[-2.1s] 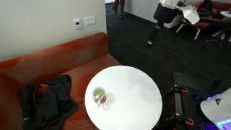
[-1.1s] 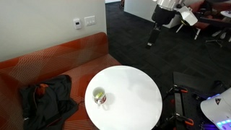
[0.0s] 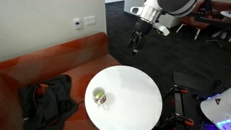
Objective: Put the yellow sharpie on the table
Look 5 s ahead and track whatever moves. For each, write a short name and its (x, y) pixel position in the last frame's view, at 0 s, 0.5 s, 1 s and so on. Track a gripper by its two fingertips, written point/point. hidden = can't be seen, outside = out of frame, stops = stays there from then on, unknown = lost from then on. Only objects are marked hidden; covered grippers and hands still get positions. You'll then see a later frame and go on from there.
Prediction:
gripper: (129, 48)/(132, 55) (125, 48)/(129, 55) (122, 56)/(130, 62) (118, 60)/(129, 65) (110, 66)/(121, 72) (110, 68)/(120, 74) (108, 71)/(119, 76) (102, 74)/(114, 79) (96, 75)/(107, 80) (95, 80)/(106, 85) (97, 83)/(108, 87)

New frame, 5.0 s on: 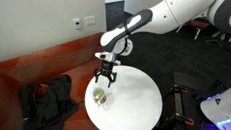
gripper: (97, 83)/(108, 87) (97, 83)/(109, 87) (99, 82)/(111, 86) (99, 86)/(110, 88) (98, 89)/(107, 91) (98, 92)/(104, 93) (97, 93)/(104, 94) (96, 94)/(102, 95) (95, 95)/(100, 96) (96, 95)/(99, 96) (96, 95)/(98, 96)

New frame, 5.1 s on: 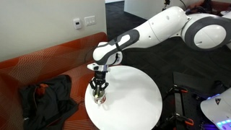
yellow sharpie: (97, 95) (98, 94) (99, 93) (104, 92) (114, 93) (125, 93) (126, 94) (127, 93) (126, 94) (126, 95) (124, 96)
gripper: (96, 95)/(98, 95) (96, 94)/(99, 94) (98, 93)/(100, 94) (101, 91)/(104, 91) (108, 90)/(111, 90) (122, 94)/(126, 94) (126, 95)/(129, 95) (125, 94)/(128, 95) (125, 94)/(127, 95) (124, 95)/(127, 96) (121, 94)/(127, 97)

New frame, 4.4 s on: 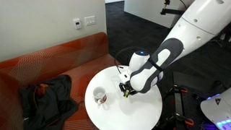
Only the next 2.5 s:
gripper: (125, 95)/(127, 96) (121, 95)/(127, 97) (118, 92)/(129, 96) (117, 91)/(129, 95) (120, 87)/(132, 92) (122, 86)/(134, 91)

